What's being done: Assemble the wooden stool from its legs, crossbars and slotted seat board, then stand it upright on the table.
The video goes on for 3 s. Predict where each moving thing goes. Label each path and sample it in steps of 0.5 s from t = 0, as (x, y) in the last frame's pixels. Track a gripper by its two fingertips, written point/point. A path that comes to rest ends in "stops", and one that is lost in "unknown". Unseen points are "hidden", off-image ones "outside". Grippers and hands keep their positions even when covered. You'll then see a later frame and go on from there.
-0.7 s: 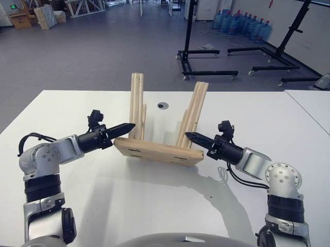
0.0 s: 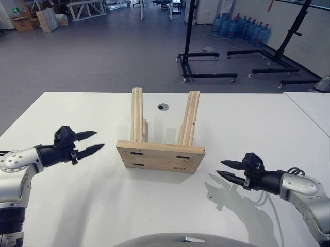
wooden stool: (162, 137) (162, 136) (161, 137) (164, 122) (175, 100) (160, 99) (161, 101)
left gripper: (105, 144)/(97, 132) (127, 158)/(121, 146) (132, 160)/(126, 148) (132, 130)/(127, 124) (143, 84)/(140, 89) (129, 77)/(129, 83) (123, 74)/(124, 88)
right gripper: (216, 171)/(220, 162) (197, 167)/(200, 157) (193, 166)/(197, 157) (201, 137)/(205, 132) (218, 96)/(219, 101) (213, 96)/(213, 105) (208, 102)/(209, 115)

